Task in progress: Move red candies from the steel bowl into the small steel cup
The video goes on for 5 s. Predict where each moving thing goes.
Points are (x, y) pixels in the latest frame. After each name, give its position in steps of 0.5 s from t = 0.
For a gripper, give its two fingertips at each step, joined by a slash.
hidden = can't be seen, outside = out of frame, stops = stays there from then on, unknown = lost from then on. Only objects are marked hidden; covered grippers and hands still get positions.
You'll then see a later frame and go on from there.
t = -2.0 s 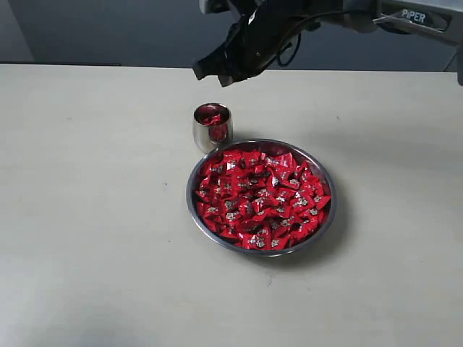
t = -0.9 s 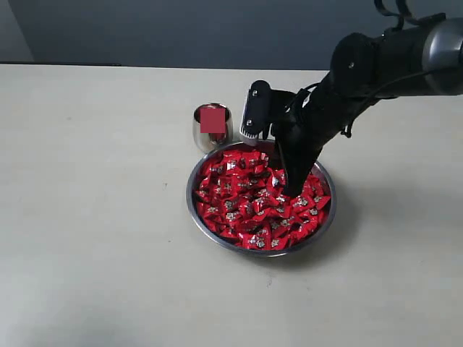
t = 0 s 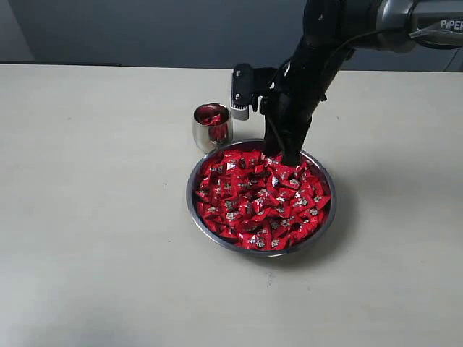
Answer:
robot's right gripper: (266, 154)/(266, 154) (272, 150)/(272, 150) (269, 172)/(268, 161) (261, 179)/(261, 156) (262, 182)/(262, 159) (262, 181)/(262, 159) (263, 172)/(263, 172) (277, 155)/(277, 155) (255, 125)/(255, 125) (231, 73)/(231, 72) (218, 93)/(218, 93)

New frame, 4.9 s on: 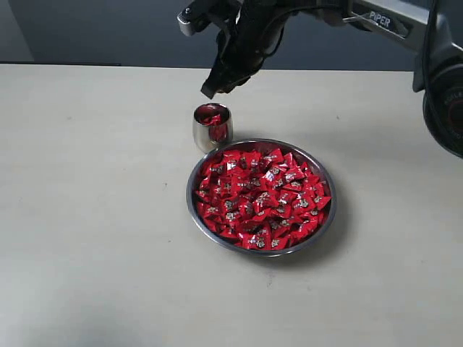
red wrapped candy: hidden (211, 106) (211, 110) (210, 115) stops
robot's right gripper: (221, 90)/(221, 90) (216, 103)/(216, 103) (216, 106)/(216, 105) (214, 114)/(222, 105) (216, 96)/(228, 85) (258, 47)/(258, 47) (246, 30)/(246, 30) (285, 75)/(285, 75) (312, 174)/(312, 174) (307, 197)/(313, 195) (297, 199)/(310, 194)

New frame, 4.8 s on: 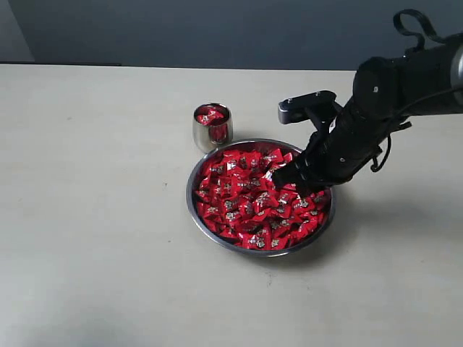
red wrapped candy: (303, 204) (302, 205) (301, 206) (300, 206) (298, 198) (290, 164) (281, 130) (245, 99) (226, 99) (217, 106) (213, 112)
robot's right gripper: (297, 193)/(310, 189) (297, 203)/(311, 199) (299, 201)/(312, 196) (302, 206)/(308, 204) (301, 195)/(301, 195) (296, 159)/(296, 159) (284, 121)/(284, 121) (243, 88)/(243, 88) (222, 87)/(222, 87) (223, 100)/(223, 100) (214, 106)/(214, 106)

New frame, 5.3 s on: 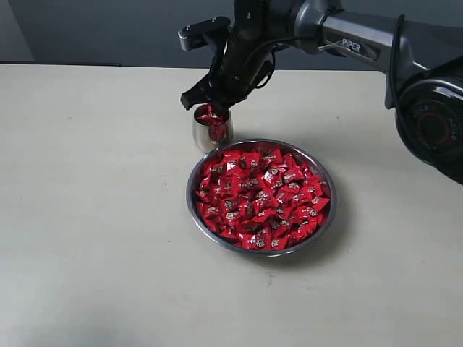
robot's right gripper: (216, 112)/(216, 112) (212, 114)/(220, 110) (207, 90)/(215, 87) (218, 67)/(227, 63) (268, 64)/(278, 61) (290, 135)/(300, 133) (240, 161)/(260, 155) (232, 174)/(253, 167) (228, 183)/(245, 175) (234, 181)/(242, 176) (227, 187)/(236, 183)

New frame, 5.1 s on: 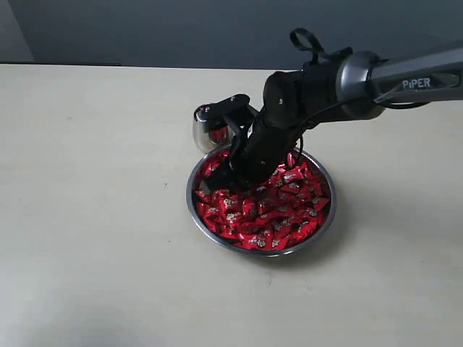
red wrapped candy: (247, 192) (244, 184) (241, 156) (224, 113) (210, 104) (215, 108) (213, 113) stops
robot's right gripper: (228, 191)/(236, 186) (236, 191)/(236, 191) (236, 154)/(236, 154) (209, 89)/(209, 89) (199, 98)/(199, 98) (209, 99)/(209, 99) (206, 109)/(206, 109) (205, 116)/(205, 116) (198, 120)/(213, 113) (197, 111)/(213, 104) (203, 82)/(213, 76)

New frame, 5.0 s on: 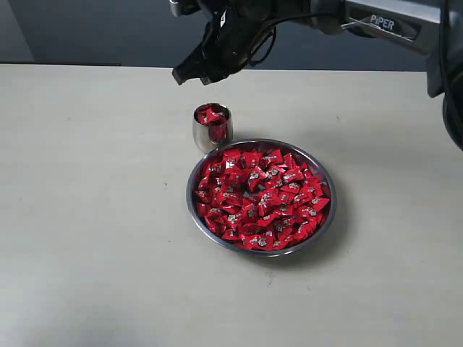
red wrapped candy: (268, 200) (268, 200) (268, 200) (268, 200) (268, 200) (268, 201) (268, 203) (267, 205) (263, 203) (263, 189) (254, 143)
robot's right gripper: (203, 82)/(213, 76) (219, 70)/(219, 70) (270, 76)/(270, 76) (289, 125)/(289, 125) (284, 180)/(285, 180) (266, 192)/(287, 190) (262, 188)/(283, 188) (259, 201)/(280, 201) (267, 201)/(268, 201) (266, 185)/(266, 185) (256, 127)/(257, 127)

